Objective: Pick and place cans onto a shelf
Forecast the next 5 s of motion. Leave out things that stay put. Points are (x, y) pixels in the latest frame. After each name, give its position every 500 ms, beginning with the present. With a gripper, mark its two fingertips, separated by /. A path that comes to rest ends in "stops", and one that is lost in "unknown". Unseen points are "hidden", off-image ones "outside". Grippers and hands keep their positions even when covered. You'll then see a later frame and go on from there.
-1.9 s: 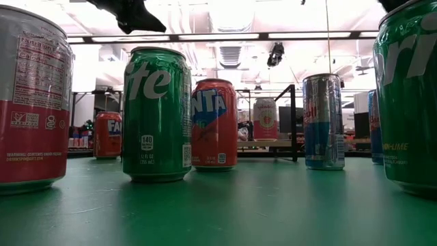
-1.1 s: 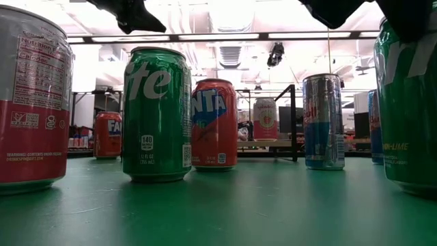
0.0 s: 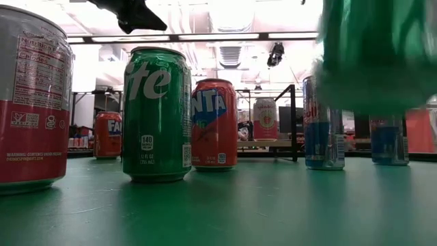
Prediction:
green Sprite can: (378, 34) (226, 3) (233, 49) (240, 66) (243, 95) (243, 104) (243, 109) (244, 113) (238, 114) stops
robot's left gripper: (165, 28)/(165, 28) (166, 27)/(166, 27) (166, 27)/(166, 27) (166, 27)/(166, 27) (168, 23)/(168, 23) (168, 23)/(168, 23) (170, 17)/(170, 17) stops
robot's right gripper: outside outside (231, 30)/(243, 42) (238, 49)/(249, 59) (238, 81)/(249, 86) (238, 95)/(249, 100) (238, 95)/(249, 100) (237, 100)/(248, 104) (231, 100)/(245, 106) (225, 92)/(239, 97) (216, 54)/(226, 64)

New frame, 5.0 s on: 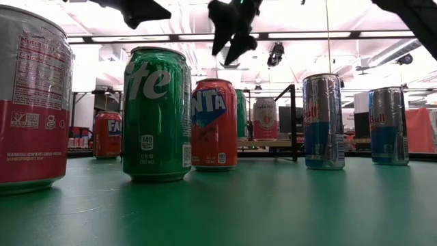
robot's left gripper: (169, 16)/(169, 16) (154, 13)/(154, 13) (153, 19)/(153, 19) (155, 19)/(155, 19) (156, 16)/(156, 16) stops
robot's right gripper: (216, 54)/(226, 64) (220, 51)/(225, 58) (247, 75)/(247, 75) (246, 92)/(246, 92) (241, 90)/(241, 90) (246, 82)/(247, 82) (246, 93)/(246, 93) (234, 94)/(234, 94) (227, 86)/(227, 86) (206, 79)/(206, 79) (206, 85)/(206, 85)

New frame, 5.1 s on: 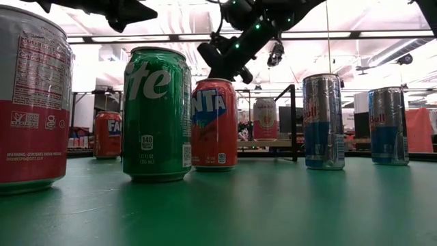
robot's right gripper: (205, 89)/(205, 89) (204, 91)/(204, 91) (205, 91)/(205, 91) (210, 79)/(210, 79) (230, 86)/(230, 86) (231, 95)/(231, 95) (224, 100)/(224, 100) (218, 99)/(218, 99) (215, 97)/(215, 97) (208, 101)/(208, 101) (209, 102)/(209, 102)

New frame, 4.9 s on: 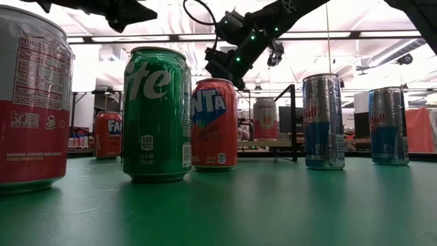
robot's right gripper: (209, 103)/(209, 103) (207, 100)/(207, 100) (211, 101)/(211, 101) (209, 100)/(209, 100) (209, 99)/(209, 99) (207, 98)/(207, 98) (204, 97)/(204, 97) (206, 97)/(206, 98) (205, 103)/(205, 103) (203, 100)/(203, 100) (198, 89)/(198, 89)

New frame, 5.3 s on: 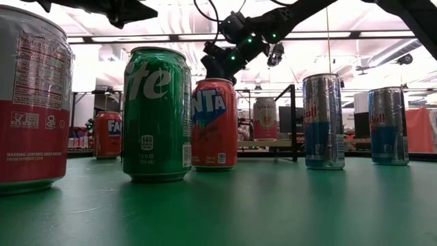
robot's left gripper: (156, 15)/(156, 15) (156, 15)/(156, 15) (156, 15)/(156, 15) (156, 15)/(156, 15) (156, 15)/(156, 15) (154, 7)/(154, 7) outside outside outside (9, 2)/(9, 2) (44, 10)/outside
robot's right gripper: (199, 92)/(199, 92) (200, 97)/(200, 97) (199, 106)/(199, 106) (199, 104)/(199, 104) (198, 87)/(198, 87) (202, 51)/(202, 51) (211, 17)/(211, 17) (240, 16)/(240, 16) (245, 15)/(245, 15) stops

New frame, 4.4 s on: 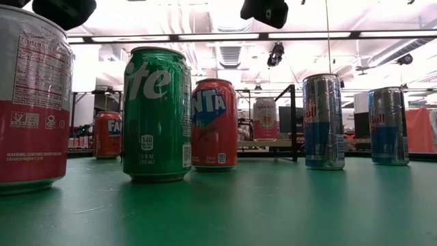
pink and white Spindrift can: (25, 100) (25, 100) (25, 100) (25, 100) (24, 99) (23, 90) (32, 45) (80, 2) (122, 5) (135, 5) (152, 4)
robot's left gripper: (8, 4)/(8, 4) (30, 5)/outside (61, 34)/outside (66, 53)/outside (68, 68)/outside (58, 68)/outside outside outside outside outside outside
robot's right gripper: (245, 15)/(245, 15) (245, 15)/(245, 15) (249, 12)/(249, 12) (252, 9)/(252, 9) (252, 8)/(252, 8) (252, 8)/(252, 8) outside outside outside outside outside

